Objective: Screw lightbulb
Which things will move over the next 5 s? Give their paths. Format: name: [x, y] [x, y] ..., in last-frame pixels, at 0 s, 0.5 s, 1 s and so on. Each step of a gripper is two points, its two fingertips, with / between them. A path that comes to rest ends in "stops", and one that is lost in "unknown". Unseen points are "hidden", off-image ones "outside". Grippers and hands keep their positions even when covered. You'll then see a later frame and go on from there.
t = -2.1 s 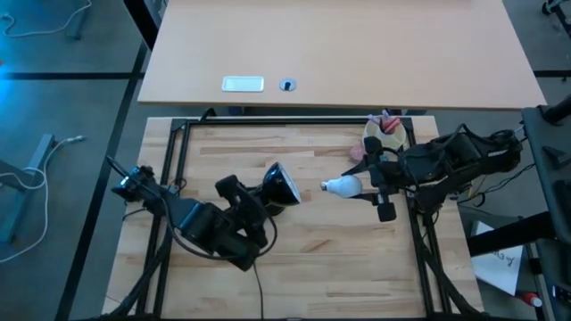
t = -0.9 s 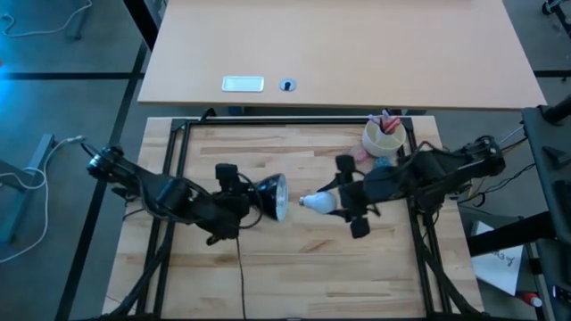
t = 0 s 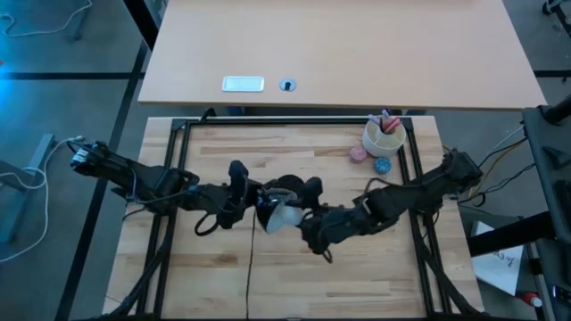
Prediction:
white lightbulb: [290, 213] [287, 215] [288, 214] [289, 213] [290, 212] [290, 207] [288, 203] stops
black desk lamp: [279, 203] [287, 202] stops
robot's left gripper: [262, 185]/[257, 199] [271, 187]/[266, 201] [276, 189]/[271, 203] [277, 190]/[272, 204] [277, 187]/[272, 201] [276, 184]/[273, 200] [274, 184]/[271, 200] [271, 182]/[269, 198] [272, 185]/[270, 202] [275, 192]/[275, 211] [271, 189]/[274, 207]
robot's right gripper: [288, 220]/[286, 206] [281, 211]/[279, 198] [278, 208]/[279, 194] [280, 206]/[281, 192] [278, 206]/[283, 191] [275, 202]/[283, 188] [271, 196]/[282, 186] [270, 192]/[281, 188] [268, 197]/[282, 188] [273, 205]/[282, 192] [272, 206]/[277, 192]

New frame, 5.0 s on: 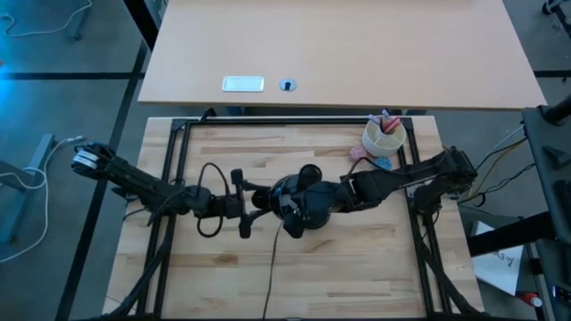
white lightbulb: [289, 200] [290, 203] [292, 205] [293, 207] [293, 201] [293, 195] [292, 190] [291, 192] [290, 190] [293, 188] [293, 185]
black desk lamp: [289, 200] [288, 202] [288, 204] [287, 205] [285, 198] [284, 192] [283, 187] [283, 188] [283, 188] [285, 185] [287, 182]
robot's left gripper: [271, 189]/[274, 207] [272, 186]/[275, 204] [272, 188]/[274, 205] [269, 187]/[270, 204] [271, 171]/[269, 188] [272, 170]/[269, 187] [272, 170]/[269, 187] [272, 170]/[269, 187] [272, 169]/[269, 188] [270, 162]/[268, 183] [268, 155]/[269, 177]
robot's right gripper: [272, 206]/[277, 192] [272, 209]/[277, 190] [278, 209]/[282, 185] [294, 214]/[289, 194] [288, 201]/[284, 186] [285, 193]/[289, 174] [286, 199]/[295, 180] [283, 202]/[288, 182] [283, 199]/[287, 184] [284, 196]/[288, 180] [284, 192]/[288, 177]

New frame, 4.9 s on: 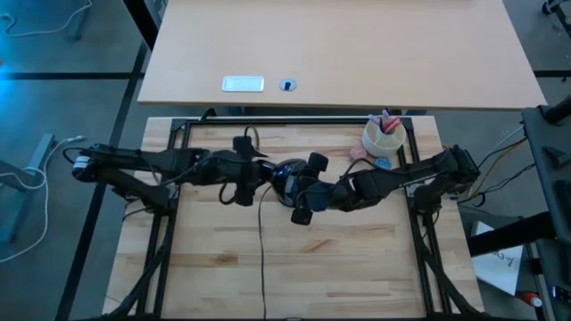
robot's left gripper: [267, 155]/[268, 177] [270, 154]/[271, 176] [268, 157]/[268, 174] [274, 153]/[271, 167] [279, 147]/[276, 160] [280, 154]/[276, 167] [280, 154]/[276, 166] [281, 156]/[277, 168] stops
robot's right gripper: [284, 192]/[288, 177] [284, 193]/[289, 178] [286, 194]/[290, 179] [288, 193]/[293, 178] [289, 181]/[298, 169] [284, 188]/[292, 177] [283, 186]/[292, 174] [283, 184]/[291, 173] [284, 182]/[292, 169] [287, 179]/[295, 165] [290, 182]/[297, 169]

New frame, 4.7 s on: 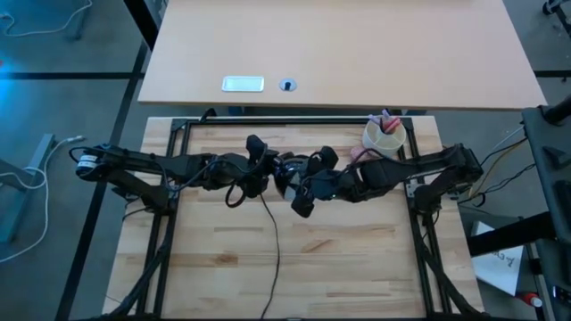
white lightbulb: [292, 182] [295, 181] [299, 180] [302, 178] [304, 185] [303, 187] [298, 185] [296, 185] [295, 184] [297, 180] [300, 177]
robot's right gripper: [288, 178]/[295, 165] [293, 186]/[299, 172] [303, 186]/[309, 172] [301, 181]/[308, 166] [300, 181]/[306, 166] [293, 204]/[297, 188] [290, 189]/[295, 175] [286, 189]/[289, 174] [284, 185]/[286, 171] [283, 182]/[285, 168] [283, 178]/[287, 163]

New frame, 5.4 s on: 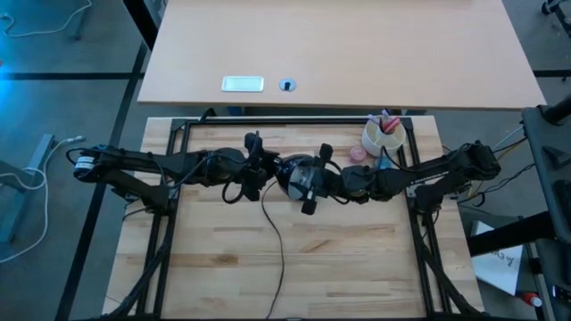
white lightbulb: [301, 177] [302, 168] [303, 163] [304, 159] [305, 160] [306, 163] [307, 167] [309, 174] [309, 175] [308, 182] [307, 182]
black desk lamp: [294, 177] [294, 169] [294, 165] [294, 163] [295, 166] [295, 171] [296, 178] [296, 183] stops
robot's left gripper: [280, 155]/[279, 171] [281, 150]/[281, 166] [280, 145]/[281, 161] [280, 144]/[282, 161] [280, 147]/[281, 164] [281, 149]/[282, 166] [284, 159]/[284, 177] [285, 164]/[284, 182] stops
robot's right gripper: [283, 177]/[288, 163] [284, 168]/[290, 157] [287, 158]/[293, 154] [288, 154]/[292, 157] [286, 160]/[294, 158] [292, 162]/[303, 155] [293, 171]/[303, 156] [295, 178]/[303, 158] [304, 181]/[310, 159] [310, 201]/[309, 178] [308, 193]/[302, 186]

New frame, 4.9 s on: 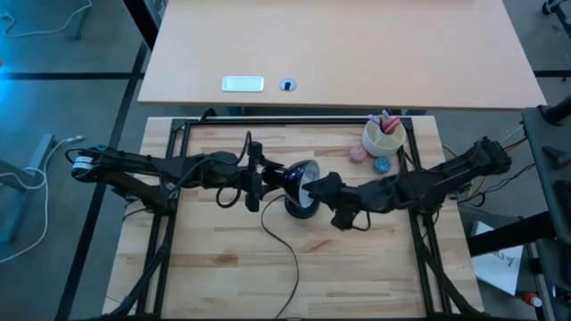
white lightbulb: [307, 182] [306, 182] [305, 183] [305, 183] [307, 182] [305, 179] [303, 179] [301, 179] [296, 175] [291, 170] [287, 166]
black desk lamp: [298, 186] [298, 185] [297, 185] [296, 184] [294, 182] [290, 182] [289, 183] [289, 183] [288, 178] [286, 174] [285, 170]
robot's left gripper: [284, 166]/[282, 184] [283, 166]/[282, 184] [283, 166]/[282, 184] [284, 166]/[283, 183] [284, 165]/[283, 183] [283, 166]/[283, 184] [282, 170]/[282, 187] [278, 162]/[279, 184] [277, 158]/[277, 179] [271, 144]/[272, 163] [267, 138]/[271, 157]
robot's right gripper: [308, 195]/[302, 187] [306, 187]/[300, 182] [297, 189]/[293, 183] [295, 189]/[293, 179] [293, 190]/[296, 175] [290, 185]/[296, 175] [292, 187]/[300, 175] [299, 184]/[309, 164] [314, 181]/[323, 156] [311, 182]/[321, 160] [289, 196]/[294, 173]

